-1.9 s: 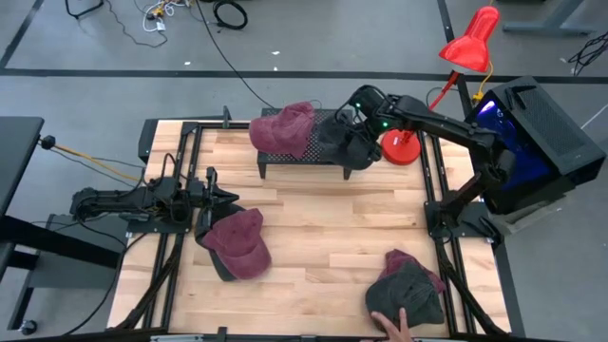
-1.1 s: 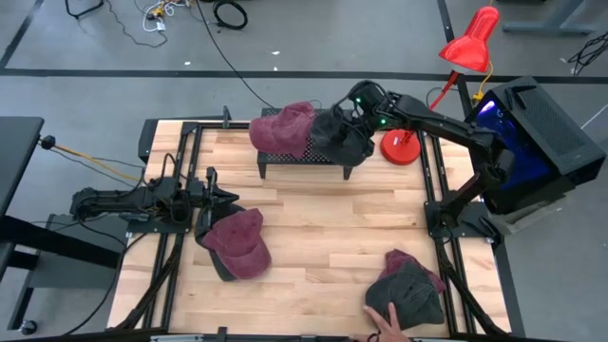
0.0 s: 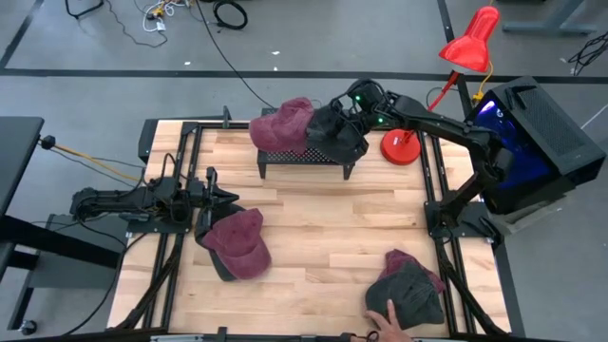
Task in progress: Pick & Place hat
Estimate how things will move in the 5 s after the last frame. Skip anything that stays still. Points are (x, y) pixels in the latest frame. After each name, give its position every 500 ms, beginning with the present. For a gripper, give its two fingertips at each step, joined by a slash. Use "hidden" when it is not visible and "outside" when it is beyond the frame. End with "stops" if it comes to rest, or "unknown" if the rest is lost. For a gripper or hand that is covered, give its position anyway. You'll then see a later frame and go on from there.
robot's right gripper: (326, 139)/(325, 136) (328, 140)/(324, 133) (336, 138)/(335, 129) (348, 173)/(348, 173) (350, 186)/(350, 186) (360, 176)/(360, 176) (362, 166)/(362, 166) (363, 155)/(363, 155) (361, 149)/(361, 149) (368, 141)/(368, 141) (370, 144)/(370, 144)

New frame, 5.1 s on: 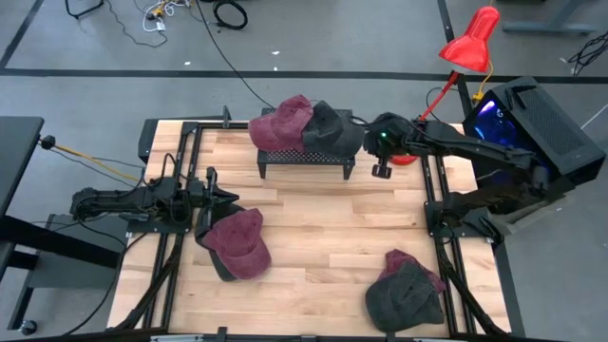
robot's right gripper: (370, 148)/(370, 147) (363, 167)/(363, 166) (355, 183)/(355, 181) (348, 191)/(349, 187) (354, 215)/(353, 207) (361, 237)/(358, 227) (370, 263)/(366, 254) (377, 272)/(373, 262) (403, 286)/(400, 276) (420, 287)/(420, 276) (431, 290)/(432, 275)

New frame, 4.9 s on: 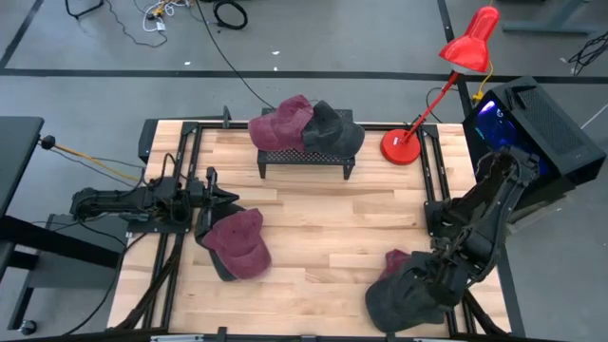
robot's right gripper: (428, 291)/(429, 276) (441, 298)/(442, 283) (438, 297)/(440, 282) (434, 295)/(436, 281) (435, 299)/(437, 286) (435, 295)/(437, 282) (435, 295)/(437, 285) (436, 290)/(436, 289) (437, 291)/(437, 291) (421, 286)/(421, 286) (401, 270)/(401, 270)

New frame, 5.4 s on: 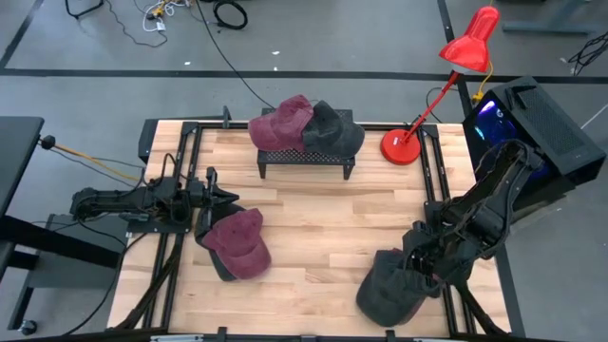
dark gray cap: (393, 289) (393, 289) (393, 289) (393, 289) (393, 289) (393, 290) (392, 291) (394, 289) (384, 271) (370, 258) (352, 216)
robot's right gripper: (399, 268)/(399, 267) (408, 271)/(412, 260) (411, 262)/(419, 248) (408, 268)/(415, 255) (407, 275)/(412, 262) (407, 273)/(410, 266) (406, 272)/(406, 270) (401, 273)/(401, 272) (397, 272)/(397, 270) (389, 262)/(387, 260) (369, 217)/(369, 215)

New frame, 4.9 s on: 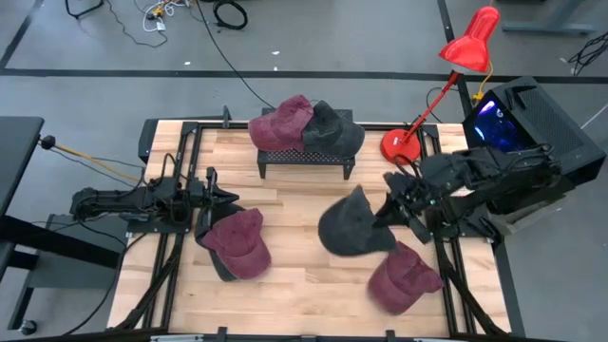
dark gray cap: (354, 224) (342, 184) (340, 169) (338, 154) (335, 147) (334, 141) (335, 121) (335, 121) (335, 123) (328, 130) (318, 132)
robot's right gripper: (372, 226)/(371, 224) (355, 176)/(355, 175) (353, 130)/(353, 129) (352, 123)/(352, 121) (342, 131)/(342, 130) (345, 127)/(345, 125) (350, 91)/(350, 90) (349, 88)/(349, 87) (347, 103)/(347, 101) (336, 109)/(335, 108) (325, 108)/(324, 107)

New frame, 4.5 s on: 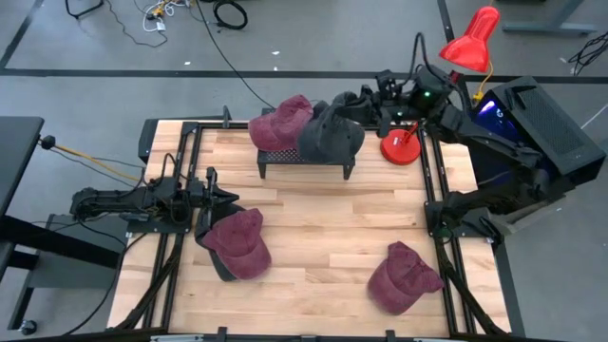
dark gray cap: (328, 130) (318, 132) (323, 133) (328, 153) (331, 168) (334, 180) (336, 194) (334, 215) (332, 237) (324, 229) (314, 228)
robot's right gripper: (336, 109)/(335, 108) (325, 108)/(324, 107) (331, 112)/(330, 111) (333, 132)/(332, 132) (330, 149)/(330, 148) (333, 161)/(333, 159) (341, 190)/(341, 188) (347, 215)/(347, 213) (333, 232)/(333, 230) (314, 221)/(315, 219) (307, 209)/(308, 208)

